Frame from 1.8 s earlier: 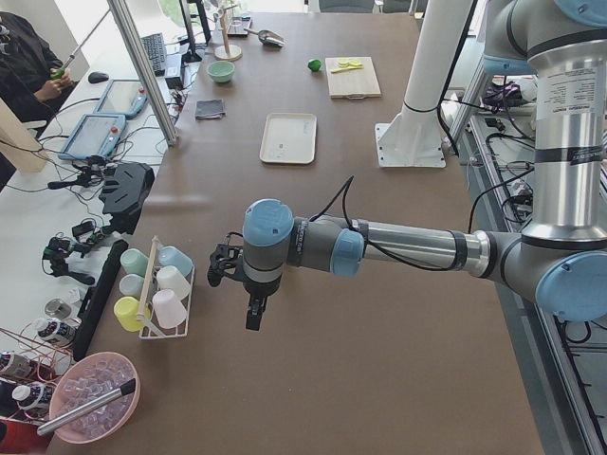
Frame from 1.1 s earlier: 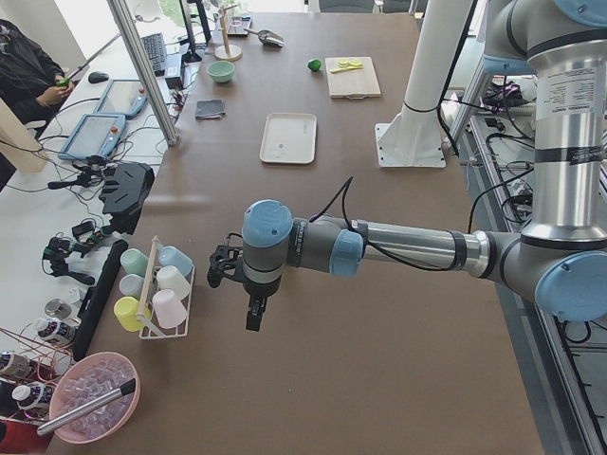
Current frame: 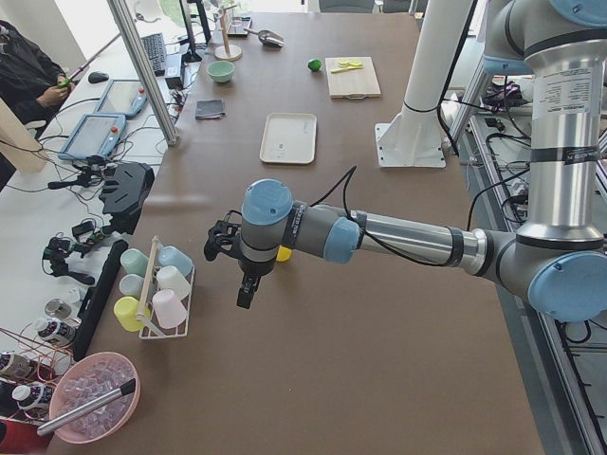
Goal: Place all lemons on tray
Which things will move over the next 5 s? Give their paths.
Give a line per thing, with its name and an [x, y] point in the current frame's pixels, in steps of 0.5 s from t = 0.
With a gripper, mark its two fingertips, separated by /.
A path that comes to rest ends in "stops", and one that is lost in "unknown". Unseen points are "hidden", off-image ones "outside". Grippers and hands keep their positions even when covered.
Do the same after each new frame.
green lime: [315, 64] [315, 64] [315, 64] [315, 64] [315, 64] [315, 64] [314, 63] [314, 61] [313, 60] [307, 55] [302, 59]
left gripper: [243, 307]/[246, 300] [240, 292]/[243, 285] [238, 277]/[241, 271] [235, 262]/[238, 256] [235, 261]/[238, 255] [234, 260]/[237, 255] [236, 256]/[239, 251] [238, 252]/[241, 247] [240, 248]/[243, 243] [246, 242]/[249, 237] [255, 246]/[259, 239]
right gripper: outside outside outside [303, 38]/[303, 33] [308, 51]/[308, 46] [313, 64]/[313, 59] [313, 63]/[313, 57] [314, 62]/[313, 56] [314, 61]/[313, 55] [308, 56]/[308, 51] [303, 60]/[303, 54]

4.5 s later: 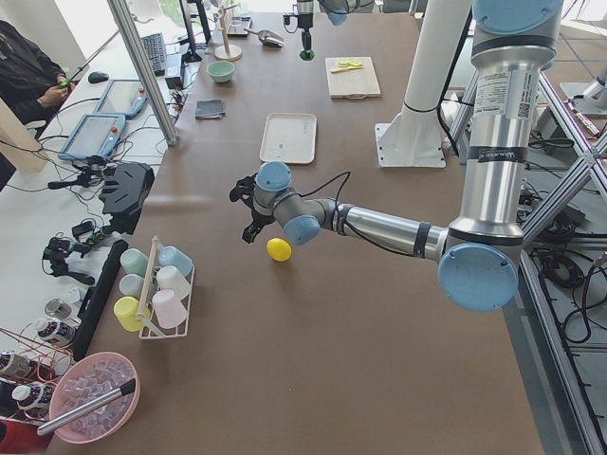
yellow lemon: [279, 249] [280, 248] [282, 247] hidden hidden hidden [286, 137] stops
green lime: [306, 55] [302, 59] [297, 63] hidden hidden hidden hidden hidden hidden hidden hidden
left gripper: [247, 242]/[249, 237] [256, 246]/[260, 239] [266, 250]/[271, 241] [272, 231]/[277, 221] [274, 189]/[278, 181] [277, 150]/[280, 143] [281, 145]/[283, 137] [282, 145]/[285, 136] [282, 146]/[285, 137] [265, 156]/[268, 148] [247, 167]/[251, 160]
right gripper: [307, 56]/[307, 50] [302, 60]/[302, 54] [297, 64]/[297, 59] [293, 72]/[293, 66] [290, 82]/[290, 76] [286, 93]/[286, 87] [287, 109]/[287, 103] [287, 116]/[287, 111] [285, 120]/[285, 114] [281, 98]/[281, 93] [277, 76]/[277, 71]

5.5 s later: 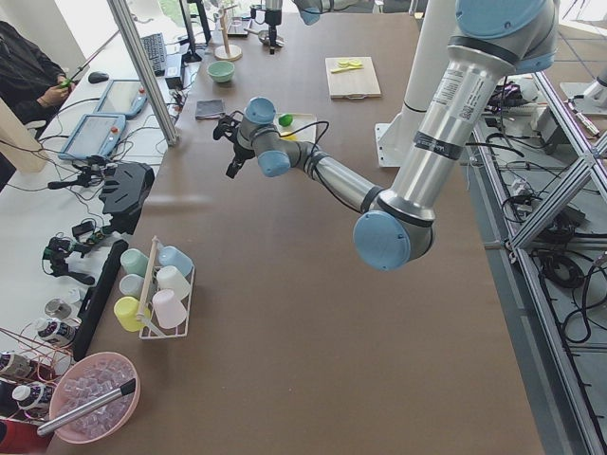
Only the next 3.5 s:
left gripper: [230, 177]/[233, 172] [226, 225]/[230, 218] [223, 272]/[227, 265] [233, 305]/[237, 298] [255, 325]/[258, 318] stops
right gripper: [272, 54]/[272, 49] [274, 41]/[274, 37] [277, 28]/[277, 24] outside outside outside outside outside

